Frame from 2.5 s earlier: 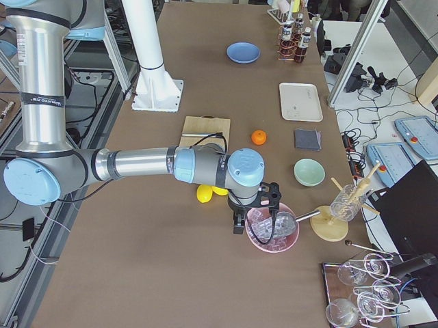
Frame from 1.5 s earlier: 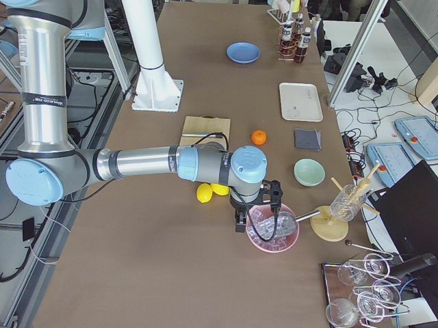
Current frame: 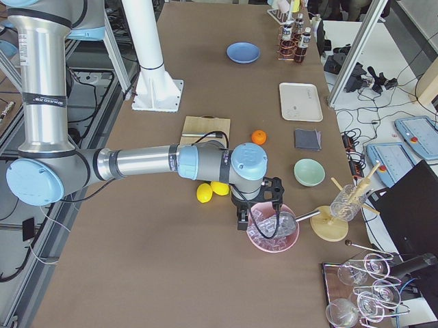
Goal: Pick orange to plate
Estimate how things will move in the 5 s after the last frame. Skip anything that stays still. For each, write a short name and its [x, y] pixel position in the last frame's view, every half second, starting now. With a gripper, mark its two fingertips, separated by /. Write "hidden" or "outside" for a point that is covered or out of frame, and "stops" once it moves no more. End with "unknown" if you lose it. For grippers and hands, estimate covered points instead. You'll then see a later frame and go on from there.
robot's left gripper: outside outside outside outside outside outside/[251, 4] [263, 2]/[258, 8] [261, 13]/[258, 18] [259, 18]/[256, 22] stops
robot's right gripper: [242, 199]/[242, 224] [243, 198]/[243, 223] [243, 198]/[242, 223] [243, 197]/[243, 222] [247, 193]/[248, 218] [256, 182]/[257, 205] [260, 173]/[261, 195] [265, 159]/[267, 179] [268, 147]/[268, 165] [263, 131]/[262, 147] [259, 128]/[258, 142]

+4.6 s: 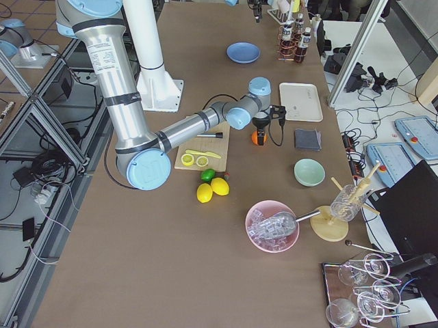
blue plate: [243, 53] [243, 53] [243, 53] [243, 53] [243, 53] [244, 54] [247, 55] [248, 58] [245, 69] [241, 81] [236, 92]
robot's left gripper: [259, 19]/[257, 23] [259, 20]/[256, 24] [253, 30]/[250, 33] [245, 43]/[242, 47] [243, 44]/[241, 47] [243, 48]/[242, 48] [246, 49]/[246, 49] [250, 47]/[250, 47] [246, 57]/[247, 57] [239, 70]/[239, 70] [236, 83]/[236, 83]

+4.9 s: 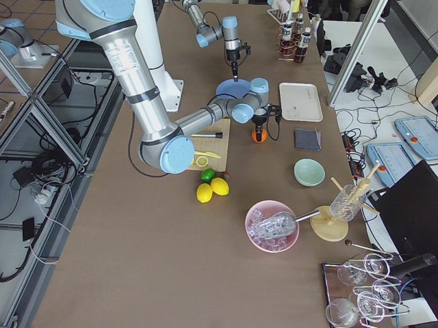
orange: [259, 135] [255, 123] [251, 110] [247, 103] [244, 100] [242, 98] [242, 97] [243, 97] hidden hidden hidden
robot's left gripper: [236, 82]/[236, 82] [240, 88]/[240, 88] [244, 81]/[245, 86] [254, 63]/[251, 69] [261, 37]/[258, 42] [263, 25]/[259, 30] [264, 20]/[261, 24] [262, 13]/[257, 19] [252, 5]/[246, 12] outside/[242, 3] outside/[241, 2]
robot's right gripper: [259, 131]/[259, 141] [260, 124]/[260, 134] [255, 108]/[253, 118] [242, 97]/[241, 107] [240, 94]/[238, 103] [242, 95]/[241, 104] [243, 92]/[241, 103] [244, 82]/[241, 93] [252, 76]/[249, 88] [257, 105]/[257, 120] [244, 159]/[246, 179]

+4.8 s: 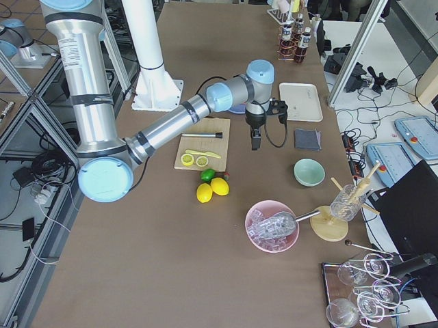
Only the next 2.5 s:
robot's right gripper: [253, 133]/[254, 150] [234, 186]/[236, 209] [223, 205]/[223, 231] [228, 208]/[227, 233] [233, 209]/[232, 235] [234, 208]/[234, 233]

